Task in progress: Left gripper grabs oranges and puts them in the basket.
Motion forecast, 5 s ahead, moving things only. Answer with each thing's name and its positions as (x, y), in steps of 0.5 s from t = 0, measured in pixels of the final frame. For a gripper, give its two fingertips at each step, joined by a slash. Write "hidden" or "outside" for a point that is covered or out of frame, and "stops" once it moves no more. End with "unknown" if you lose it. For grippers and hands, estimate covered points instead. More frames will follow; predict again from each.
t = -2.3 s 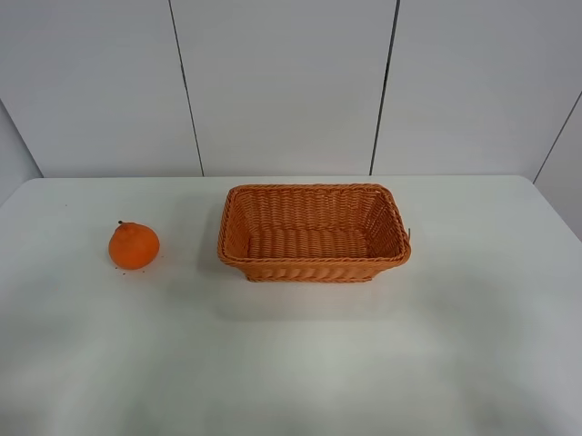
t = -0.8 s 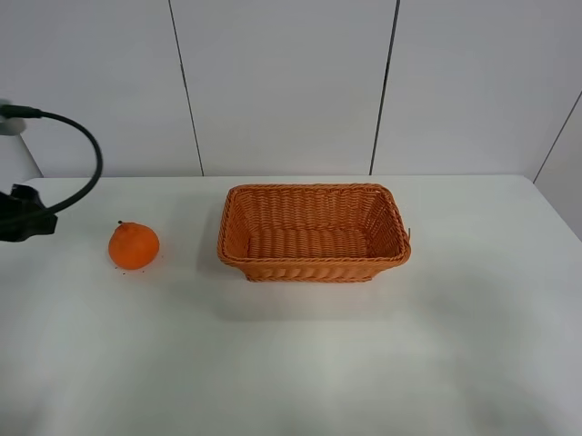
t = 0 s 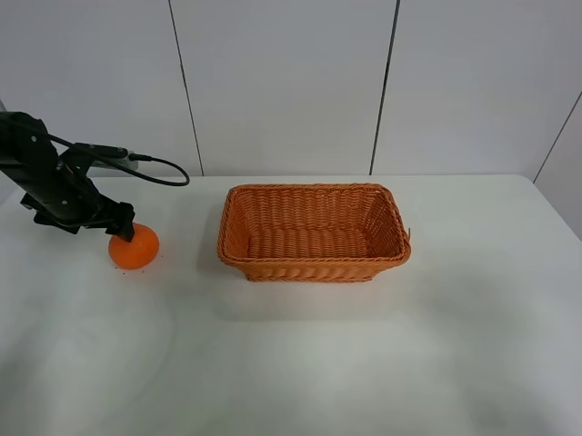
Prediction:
orange: (134, 245) (142, 248) (143, 247) (128, 234) (109, 200) (133, 185) (214, 191) (259, 203) (289, 216) (299, 229) (298, 234)
black robot gripper: (75, 233)/(128, 241) (100, 241)/(149, 251) (123, 248)/(159, 247) (121, 236)/(148, 222) (105, 199)/(127, 178) (129, 186)/(146, 162) (210, 190)/(232, 170) (256, 201)/(281, 184) (286, 214)/(312, 201) (297, 227)/(322, 217) (291, 230)/(318, 227)

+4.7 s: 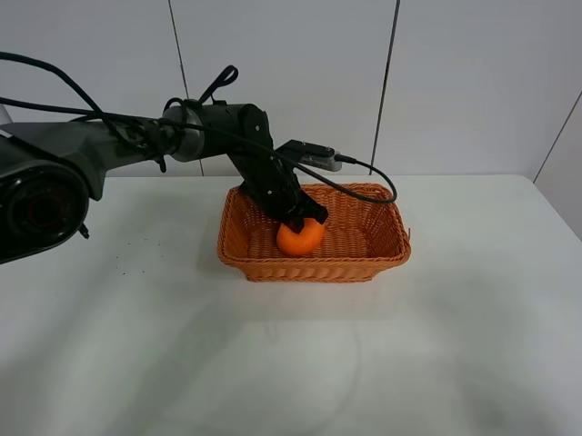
black robot gripper: (297, 232)/(322, 223) (286, 229)/(315, 230) (274, 226)/(309, 238) (215, 195)/(257, 209) (141, 154)/(190, 168) (67, 114)/(123, 128) (5, 104)/(67, 117) outside outside outside outside

